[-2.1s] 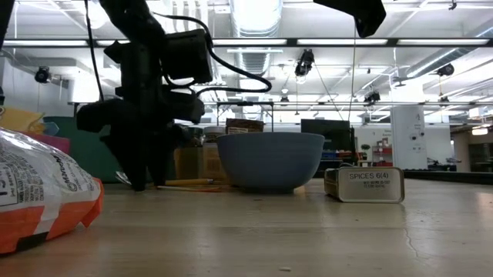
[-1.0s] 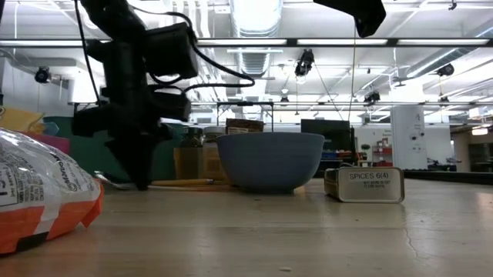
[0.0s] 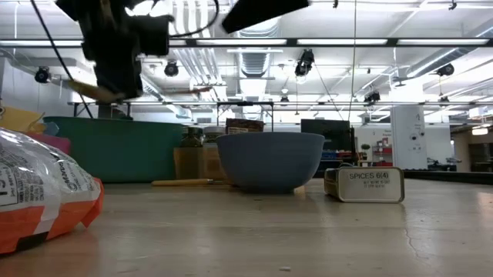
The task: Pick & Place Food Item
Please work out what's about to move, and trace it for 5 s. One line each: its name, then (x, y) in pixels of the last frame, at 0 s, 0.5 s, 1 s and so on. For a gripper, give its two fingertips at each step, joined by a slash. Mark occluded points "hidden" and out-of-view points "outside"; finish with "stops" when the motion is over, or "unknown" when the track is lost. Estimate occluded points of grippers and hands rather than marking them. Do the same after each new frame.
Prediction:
metal spoon: (135, 93) (125, 69) (123, 55) (122, 46) (123, 40) (130, 51) (135, 67) (135, 57) (132, 46) (129, 27) (126, 10)
robot's left gripper: (129, 99)/(129, 99) (119, 73)/(119, 73) (116, 59)/(116, 59) (117, 52)/(117, 52) (114, 40)/(114, 39) (130, 27)/(123, 3) (132, 38)/(126, 15) (139, 38)/(138, 23) outside outside outside
robot's right gripper: (227, 30)/(229, 26) (184, 64)/(184, 38) (184, 75)/(182, 50) (183, 65)/(183, 63) (180, 68)/(180, 68) (171, 71)/(171, 71) (168, 73)/(168, 73) (166, 59)/(167, 59) (167, 54)/(167, 53) (158, 29)/(158, 29) (164, 9)/(164, 9)

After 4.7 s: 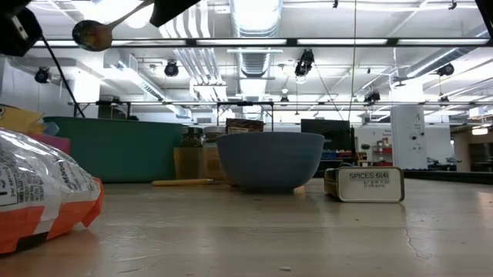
metal spoon: (127, 16) (125, 6) (123, 0) (121, 0) (116, 0) (116, 0) (116, 0) hidden hidden hidden hidden
robot's left gripper: outside outside (92, 13)/outside outside outside outside outside outside (150, 14)/outside (156, 7)/outside outside
robot's right gripper: (158, 22)/(158, 22) (166, 3)/(166, 3) outside outside outside outside outside outside outside outside outside

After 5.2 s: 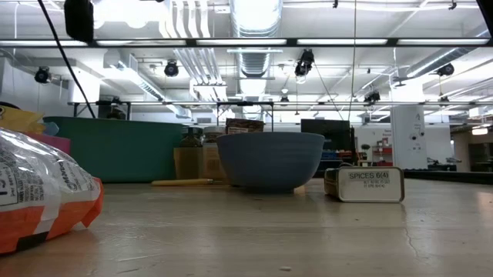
metal spoon: hidden hidden (168, 4) (143, 13) (127, 55) (126, 102) hidden hidden hidden hidden hidden
robot's left gripper: outside outside outside outside (137, 54)/(137, 54) (134, 102)/(134, 102) (121, 136)/(121, 136) (117, 157)/(117, 157) stops
robot's right gripper: outside outside outside (240, 31)/(252, 25) (267, 33)/(277, 27) (298, 32)/(311, 36) (292, 58)/(304, 68) (288, 43)/(297, 56) (287, 35)/(296, 50) stops

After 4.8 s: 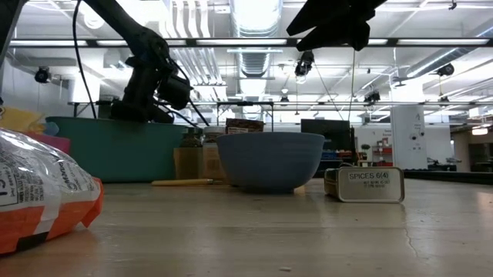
robot's left gripper: (117, 158)/(117, 158) (117, 158)/(117, 158) (107, 138)/(106, 138) (123, 97)/(122, 96) (179, 103)/(174, 103) (197, 145)/(190, 149) (201, 163)/(195, 169) (202, 170)/(195, 177) (210, 169)/(205, 175) (209, 169)/(205, 175) (207, 174)/(201, 178)
robot's right gripper: (288, 34)/(297, 48) (288, 34)/(297, 48) (289, 33)/(297, 47) (289, 31)/(297, 46) (288, 27)/(296, 42) (303, 13)/(306, 29) (305, 5)/(308, 22) stops

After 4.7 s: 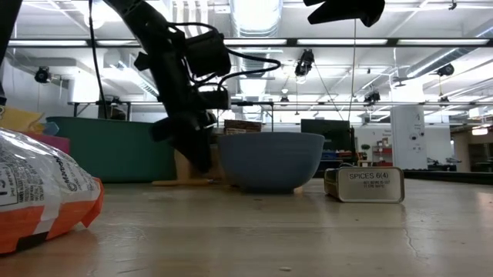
brown food box: (243, 151) (248, 151) (254, 151) stops
robot's left gripper: (208, 171)/(203, 175) (206, 177)/(200, 181) (206, 176)/(201, 181) (198, 129)/(194, 131) (189, 103)/(191, 99) (175, 93)/(178, 88) (170, 71)/(170, 65) (186, 99)/(187, 95) (200, 141)/(195, 141) (205, 177)/(200, 182) (198, 185)/(193, 187)
robot's right gripper: (305, 4)/(308, 21) (305, 4)/(308, 21) (305, 3)/(309, 20) outside/(311, 16) outside/(313, 14) outside outside/(350, 10) outside/(341, 11) (339, 11)/(343, 23) stops

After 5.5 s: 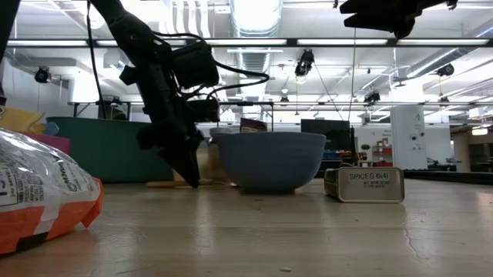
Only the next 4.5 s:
wooden-handled knife: (210, 183) (210, 183) (210, 183) (208, 183) (205, 182) (202, 181) (196, 161) (190, 135) (156, 91) (129, 98)
robot's left gripper: (193, 189)/(192, 190) (193, 181)/(193, 181) (191, 175)/(191, 175) (199, 177)/(196, 178) (200, 186)/(199, 187) (197, 183)/(196, 184) (185, 171)/(185, 171) (181, 136)/(181, 136) (150, 93)/(150, 93) (129, 96)/(129, 97)
robot's right gripper: (339, 11)/(343, 23) (339, 10)/(343, 22) (339, 9)/(342, 22) (340, 5)/(341, 19) (340, 4)/(341, 19) (339, 2)/(340, 17) (339, 1)/(340, 16) outside/(340, 16) stops

